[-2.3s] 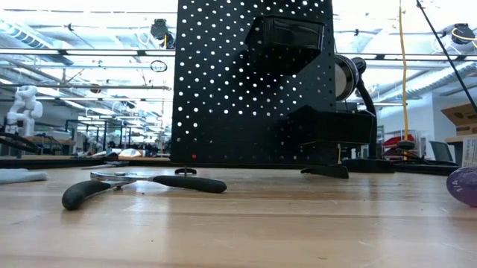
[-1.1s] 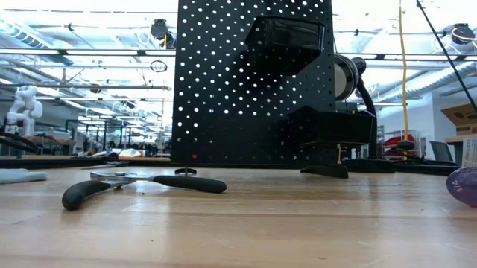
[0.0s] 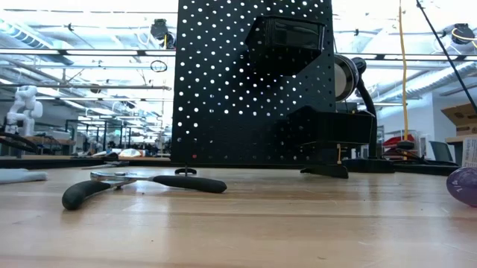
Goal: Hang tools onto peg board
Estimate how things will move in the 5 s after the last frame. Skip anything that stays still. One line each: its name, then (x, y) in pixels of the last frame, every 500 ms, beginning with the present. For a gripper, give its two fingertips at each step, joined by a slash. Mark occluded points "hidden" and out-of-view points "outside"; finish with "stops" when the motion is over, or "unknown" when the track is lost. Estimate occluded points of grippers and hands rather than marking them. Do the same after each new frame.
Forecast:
silver wrench: hidden (459, 37) (447, 147) (446, 173) (443, 193) (438, 197) stops
black robot gripper: outside outside (408, 143)/(420, 146) (407, 164)/(423, 167) (405, 164)/(427, 168) outside outside outside outside outside outside

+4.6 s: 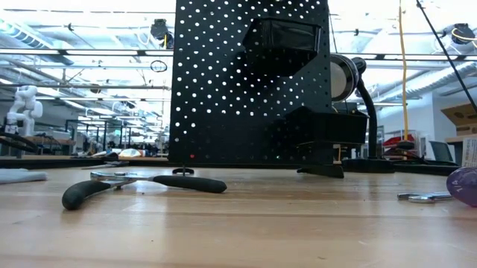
silver wrench: hidden hidden hidden hidden hidden hidden hidden hidden hidden (422, 97) (425, 160)
black robot gripper: outside outside outside outside outside outside outside outside outside (379, 95)/(393, 98) (386, 167)/(399, 171)

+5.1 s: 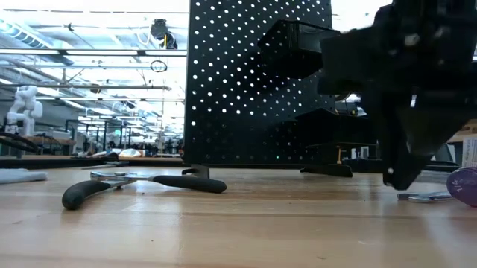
silver wrench: (426, 176) (420, 183) (412, 191) stops
black robot gripper: (388, 185)/(401, 190) (377, 181)/(394, 188) (372, 172)/(405, 179) outside outside outside outside outside outside outside outside

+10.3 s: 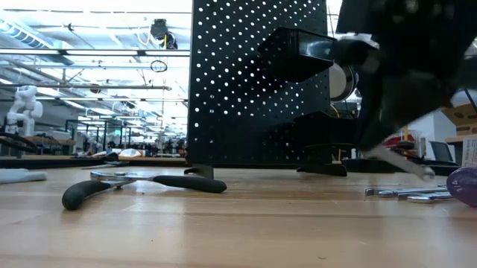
silver wrench: (395, 159) (395, 171) (394, 184) stops
black robot gripper: (356, 147)/(365, 152) (354, 159)/(366, 167) (351, 171)/(366, 182) outside outside outside outside outside outside outside outside

